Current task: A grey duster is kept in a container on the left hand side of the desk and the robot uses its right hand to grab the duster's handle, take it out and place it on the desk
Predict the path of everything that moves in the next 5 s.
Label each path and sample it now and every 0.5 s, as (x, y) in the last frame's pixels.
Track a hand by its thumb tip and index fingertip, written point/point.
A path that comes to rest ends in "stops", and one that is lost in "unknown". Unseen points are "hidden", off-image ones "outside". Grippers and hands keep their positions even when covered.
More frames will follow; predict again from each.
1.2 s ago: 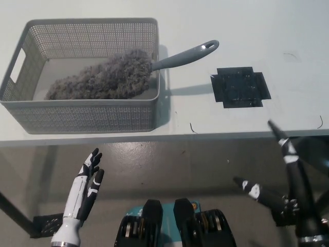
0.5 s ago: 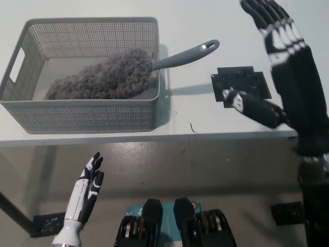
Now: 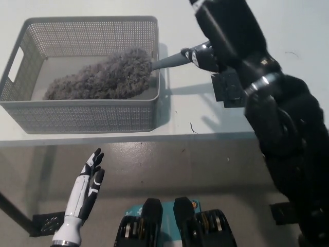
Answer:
grey fluffy duster: (127, 73) (127, 73) (127, 73) (127, 73) (127, 73) (118, 71) (108, 65) (102, 53) (99, 42) (109, 24) (144, 4)
grey mesh basket: (86, 75) (86, 75) (86, 75) (86, 75) (86, 75) (86, 75) (87, 75) (88, 74) (87, 70) (85, 68) (86, 75)
left robot hand: (102, 170)/(99, 149) (104, 169)/(101, 146) (105, 170)/(102, 146) (108, 171)/(104, 146) (111, 169)/(106, 144) (114, 167)/(109, 142) (115, 167)/(111, 142) (118, 168)/(111, 143) stops
right robot hand: (182, 51)/(177, 0) (183, 68)/(162, 3) (183, 80)/(163, 17) (182, 73)/(165, 14) (185, 67)/(170, 12) (173, 75)/(162, 26) (165, 78)/(156, 43) (165, 76)/(159, 54) (164, 71)/(159, 43) (167, 55)/(168, 21) (182, 37)/(191, 6)

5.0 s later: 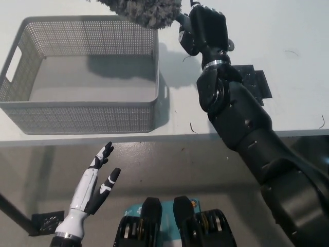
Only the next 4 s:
grey fluffy duster: (144, 4) (230, 1) (288, 4) (281, 34) (268, 59) (265, 71) (265, 75) stops
left robot hand: (118, 169)/(111, 143) (119, 170)/(110, 144) (114, 176)/(107, 150) (109, 177)/(101, 151) (110, 176)/(97, 150) (111, 176)/(96, 149) (111, 178)/(97, 152) (108, 178)/(100, 155) (108, 178)/(103, 156)
right robot hand: (182, 37)/(191, 6) (250, 25)/(259, 3) (308, 33)/(318, 11) (319, 62)/(320, 42) (312, 79)/(311, 52) (302, 81)/(304, 40) (289, 83)/(297, 36) (255, 124)/(267, 74) (219, 193)/(240, 132)

